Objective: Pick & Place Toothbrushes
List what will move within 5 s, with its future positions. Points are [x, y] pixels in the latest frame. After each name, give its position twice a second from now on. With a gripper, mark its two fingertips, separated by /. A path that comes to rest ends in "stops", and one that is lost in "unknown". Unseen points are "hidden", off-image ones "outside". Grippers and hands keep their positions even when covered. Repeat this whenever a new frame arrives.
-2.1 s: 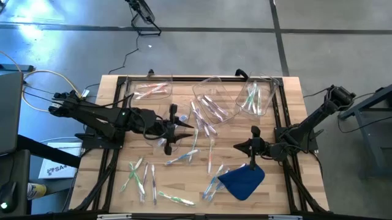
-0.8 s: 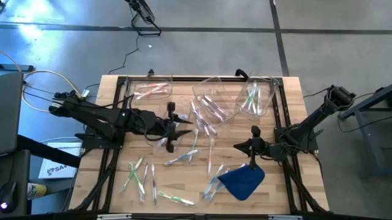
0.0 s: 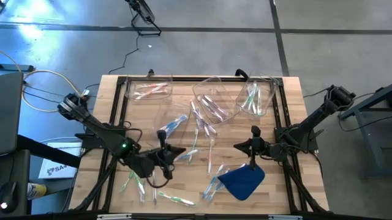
green wrapped toothbrush: [132, 174] [132, 174] [132, 174] [132, 174] [132, 174] [132, 173] [132, 172] [131, 172] [131, 171] [141, 168] [155, 165]
robot's left gripper: [186, 148]/[186, 149] [182, 164]/[182, 164] [151, 171]/[151, 171] [141, 171]/[141, 171] [138, 168]/[139, 169] [134, 168]/[137, 173] [137, 163]/[140, 168] [138, 165]/[139, 167] [138, 165]/[138, 166] [155, 157]/[156, 159] [174, 156]/[174, 157]

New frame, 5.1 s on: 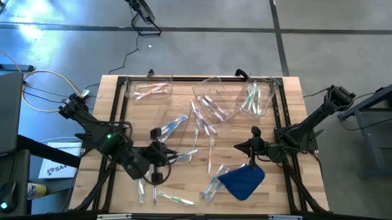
green wrapped toothbrush: [158, 164] [186, 141] [208, 133] [209, 134] [210, 134] [212, 136] [213, 136] stops
robot's left gripper: [179, 154]/[179, 155] [197, 138]/[197, 139] [221, 133]/[221, 134] [222, 135]/[222, 136] [222, 136]/[222, 138] [223, 137]/[223, 138] [223, 137]/[223, 139] [223, 137]/[223, 139] [223, 136]/[223, 139] stops
robot's right gripper: [234, 147]/[234, 147] [234, 147]/[234, 146] [233, 147]/[233, 147] [229, 138]/[229, 136] [224, 139]/[225, 131] [218, 143]/[218, 134] [215, 142]/[215, 137] stops

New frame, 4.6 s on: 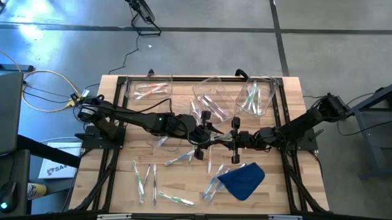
green wrapped toothbrush: [214, 138] [214, 138] [214, 138] [215, 136] [225, 125] [245, 107] [254, 96] stops
robot's left gripper: [224, 134]/[222, 142] [224, 134]/[222, 142] [224, 134]/[222, 142] [223, 130]/[222, 138] [209, 120]/[209, 129] [198, 124]/[199, 132] [198, 137]/[197, 145] stops
robot's right gripper: [215, 140]/[215, 139] [215, 140]/[215, 139] [215, 140]/[215, 139] [215, 137]/[215, 136] [223, 127]/[224, 127] [248, 100]/[249, 99] [247, 93]/[248, 92] [251, 92]/[251, 92] [250, 95]/[252, 95] [249, 91]/[254, 91] [250, 90]/[253, 89]

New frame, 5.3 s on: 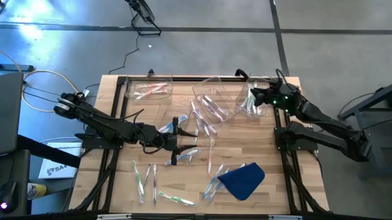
robot's left gripper: [198, 137]/[197, 146] [198, 137]/[197, 146] [198, 137]/[197, 146] [198, 137]/[197, 146] [198, 137]/[197, 146] [196, 141]/[195, 149] [190, 148]/[189, 155] [194, 161]/[194, 162] [191, 158]/[191, 158] stops
robot's right gripper: [251, 90]/[253, 89] [250, 95]/[251, 95] [247, 104]/[247, 104] [233, 116]/[233, 116] [220, 132]/[220, 132] [218, 149]/[218, 148] stops

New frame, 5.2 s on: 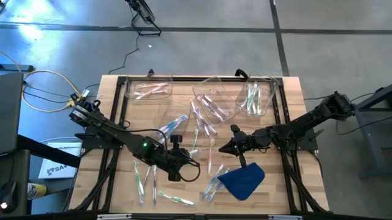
robot's left gripper: [190, 157]/[190, 157] [190, 157]/[190, 157] [190, 157]/[190, 158] [190, 154]/[189, 161] [193, 155]/[193, 162] [195, 156]/[195, 162] [196, 151]/[197, 157] [195, 148]/[196, 153] [194, 148]/[195, 154] stops

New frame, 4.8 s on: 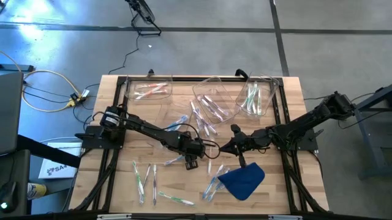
blue wrapped toothbrush: [181, 157] [181, 157] [181, 157] [181, 157] [180, 156] [182, 154] [186, 148] [184, 140] [180, 130] stops
robot's left gripper: [193, 150]/[194, 156] [193, 150]/[194, 156] [192, 151]/[193, 156] [192, 151]/[193, 156] [193, 153]/[193, 154] [197, 152]/[197, 154] [206, 148]/[206, 150] [211, 136]/[211, 138] [197, 117]/[197, 119] [193, 113]/[193, 113] [188, 118]/[188, 118]
robot's right gripper: [219, 150]/[219, 150] [219, 150]/[219, 150] [219, 150]/[219, 150] [219, 150]/[219, 150] [219, 150]/[219, 150] [219, 150]/[219, 150] [221, 156]/[221, 156] [223, 159]/[223, 159] [227, 163]/[227, 163] stops

